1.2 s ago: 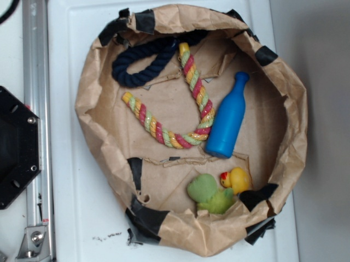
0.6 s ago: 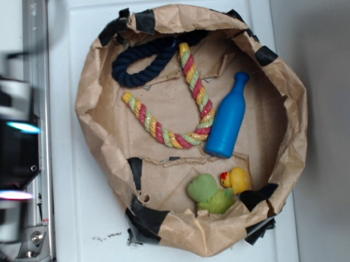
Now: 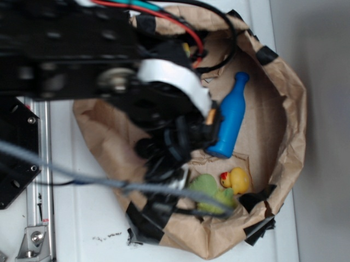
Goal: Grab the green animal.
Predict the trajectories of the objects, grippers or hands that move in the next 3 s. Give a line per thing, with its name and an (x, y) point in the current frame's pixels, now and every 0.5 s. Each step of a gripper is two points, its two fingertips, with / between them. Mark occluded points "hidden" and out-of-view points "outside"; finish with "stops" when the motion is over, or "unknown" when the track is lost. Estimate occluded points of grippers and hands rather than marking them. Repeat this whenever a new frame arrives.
green plush animal: (211, 195) (212, 199) (212, 204) (215, 210) (214, 189) (185, 102) (168, 50)
blue plastic bottle: (227, 119) (235, 120) (242, 120) (249, 121) (255, 122) stops
yellow rubber duck: (236, 181) (236, 181) (236, 181) (241, 187) stops
black robot gripper: (178, 104)/(152, 143) (204, 148)/(170, 174) (212, 164)/(178, 185) (227, 181)/(194, 198) (219, 166)/(187, 184) (198, 88)/(162, 91) (185, 41)/(147, 35)

